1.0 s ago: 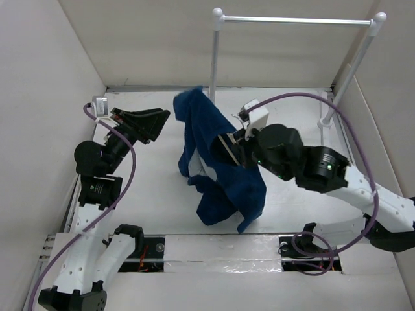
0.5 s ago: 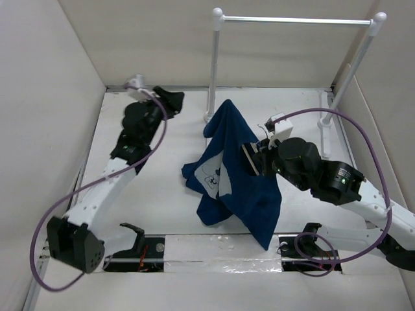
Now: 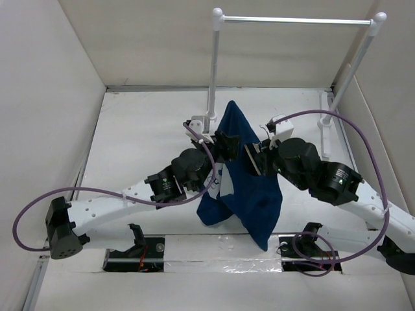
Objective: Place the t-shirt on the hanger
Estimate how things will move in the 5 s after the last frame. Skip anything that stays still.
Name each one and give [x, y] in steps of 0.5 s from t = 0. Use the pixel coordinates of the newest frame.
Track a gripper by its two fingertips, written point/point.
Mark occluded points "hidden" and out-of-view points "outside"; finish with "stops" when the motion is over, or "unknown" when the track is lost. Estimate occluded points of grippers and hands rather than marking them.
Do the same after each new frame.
blue t-shirt: [237, 176] [236, 179] [235, 178] [232, 174] [225, 176] [220, 174] [219, 174] [222, 172] [242, 160] [272, 141] [292, 112]
wooden hanger with metal hook: [255, 159] [251, 162] [249, 162] [242, 160] [231, 162] [224, 158] [223, 158] [231, 155] [259, 130] [296, 92] [325, 61]
robot's left gripper: [223, 133]/[235, 133] [228, 130]/[240, 130] [241, 134]/[251, 135] [244, 131]/[245, 131] [229, 131]/[230, 131] [222, 128]/[223, 128] [219, 128]/[220, 128] [216, 129]/[217, 129] [188, 127]/[198, 126] [203, 153]/[206, 153] [199, 158]/[202, 159]
robot's right gripper: [257, 153]/[258, 152] [253, 157]/[254, 156] [250, 157]/[250, 157] [244, 154]/[245, 154] [237, 164]/[249, 158] [238, 181]/[250, 174] [222, 178]/[233, 172] [230, 175]/[231, 174] [271, 148]/[272, 147] [299, 108]/[302, 108] [323, 68]/[325, 69]

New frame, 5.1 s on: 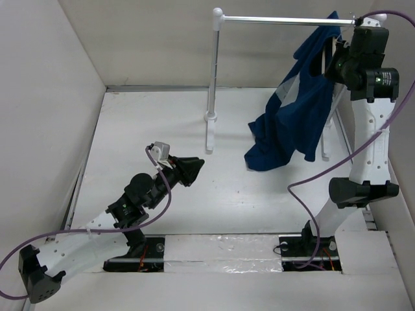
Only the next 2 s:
blue t-shirt: [296, 106] [314, 107] [312, 101] stops
wooden hanger with metal hook: [330, 55] [342, 53] [340, 50] [339, 57] [339, 58]
robot's left gripper: [198, 158]/[201, 159] [205, 162]/[208, 163] [206, 162]/[208, 163] [205, 162]/[207, 163] [193, 156]/[201, 160]
robot's right gripper: [330, 68]/[332, 69] [340, 65]/[342, 65] [334, 69]/[336, 70] [331, 64]/[347, 71] [324, 73]/[350, 82]

